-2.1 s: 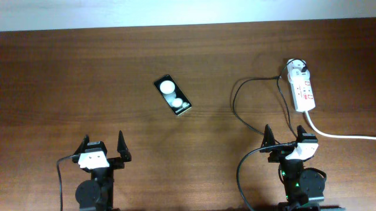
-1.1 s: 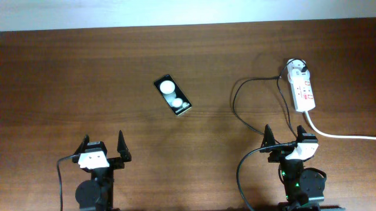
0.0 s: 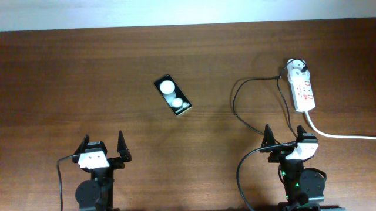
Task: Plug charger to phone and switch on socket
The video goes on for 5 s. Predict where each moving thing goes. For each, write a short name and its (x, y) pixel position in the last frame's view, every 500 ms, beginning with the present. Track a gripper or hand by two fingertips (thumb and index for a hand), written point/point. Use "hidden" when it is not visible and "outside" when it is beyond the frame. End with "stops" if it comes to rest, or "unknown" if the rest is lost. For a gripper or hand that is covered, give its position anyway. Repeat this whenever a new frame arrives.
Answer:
robot's left gripper: (89, 137)/(120, 132) (89, 137)/(120, 132) (90, 136)/(121, 132) (90, 136)/(123, 135) (88, 104)/(121, 101) (114, 101)/(143, 94) (134, 73)/(161, 61) (157, 89)/(179, 77) (163, 101)/(184, 90) (162, 100)/(182, 89) (161, 99)/(184, 94)

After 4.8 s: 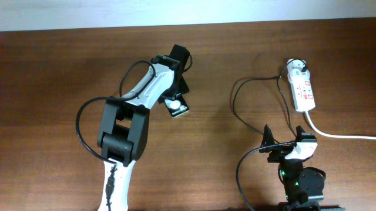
black flip smartphone: (172, 96) (171, 95) (170, 95) (170, 93) (147, 96) (116, 100) (140, 109) (157, 107) (174, 106) (174, 105) (169, 101)
robot's left gripper: (165, 99)/(180, 93) (161, 99)/(185, 95) (162, 101)/(184, 95) (164, 99)/(181, 95) (155, 79)/(175, 72) (105, 110)/(131, 100) (152, 116)/(173, 107) (164, 112)/(184, 103) (171, 115)/(187, 102) (171, 114)/(187, 102) (164, 108)/(181, 97)
robot's right gripper: (267, 126)/(297, 127) (267, 126)/(297, 127) (267, 126)/(297, 127) (267, 126)/(297, 127) (267, 126)/(297, 127) (267, 126)/(297, 127) (267, 126)/(297, 127) (267, 126)/(297, 127) (267, 126)/(297, 127) (259, 128)/(285, 126) (231, 158)/(235, 153)

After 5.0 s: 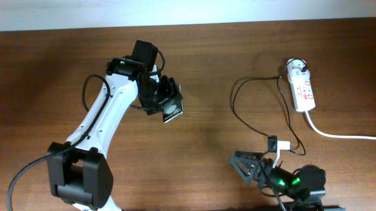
black flip smartphone: (169, 101) (162, 123) (159, 132) stops
robot's left gripper: (164, 108)/(181, 97) (167, 100)/(180, 91) (134, 112)/(164, 106) (83, 113)/(121, 99) outside/(40, 189) outside (68, 148)/(96, 134) (99, 137)/(128, 133) stops
robot's right gripper: (231, 158)/(235, 153) (220, 131)/(244, 132) (232, 125)/(259, 129) (285, 104)/(316, 118) (354, 56)/outside outside outside (277, 118)/(309, 119) (259, 127)/(288, 128) (272, 123)/(301, 128) (272, 123)/(301, 128)

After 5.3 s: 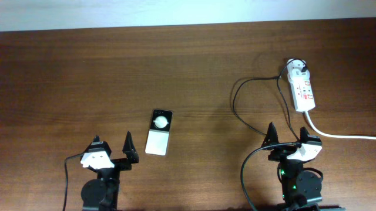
black flip smartphone: (159, 132) (159, 132) (159, 132) (156, 121) (153, 114) stops
human hand: outside outside (174, 170)/(162, 158) (159, 160)/(150, 139) (130, 146)/(122, 127) (103, 136)/(93, 130) outside (109, 110)/(99, 139) outside outside outside

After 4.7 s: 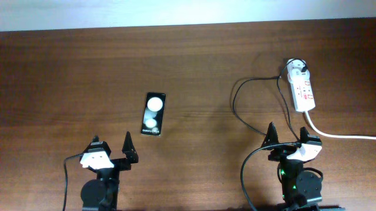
black flip smartphone: (153, 114) (153, 114) (153, 114) (153, 114) (153, 114) (153, 114) (153, 114) (153, 112) (153, 105) (153, 97) (168, 89)
robot's left gripper: (98, 137)/(128, 133) (98, 137)/(128, 133) (95, 136)/(125, 131) (97, 128)/(128, 127) (102, 100)/(133, 98) (118, 93)/(146, 92) (132, 84)/(161, 83) (140, 108)/(166, 108) (144, 116)/(164, 116) (145, 105)/(164, 105) (158, 89)/(177, 89)

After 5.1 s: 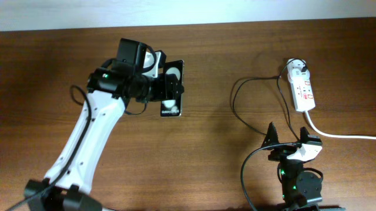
black flip smartphone: (172, 88) (180, 76) (181, 76) (182, 76) (189, 75) (206, 73) (216, 74) (196, 88) (184, 95) (181, 92) (175, 80)
robot's left gripper: (163, 92)/(181, 89) (178, 83)/(184, 71) (179, 83)/(184, 70) (179, 83)/(183, 67) (180, 84)/(184, 67) (179, 86)/(183, 63) (106, 80)/(116, 69) (179, 105)/(175, 82) (185, 94)/(181, 80) (184, 90)/(184, 90) (177, 77)/(177, 77)
robot's right gripper: (272, 123)/(301, 128) (252, 129)/(264, 131) (250, 114)/(271, 128) (184, 104)/(214, 99) (174, 80)/(190, 80) (181, 82)/(181, 82) (235, 72)/(235, 72) (218, 84)/(218, 85) (191, 96)/(191, 97) (191, 97)/(192, 99) (226, 126)/(243, 148)

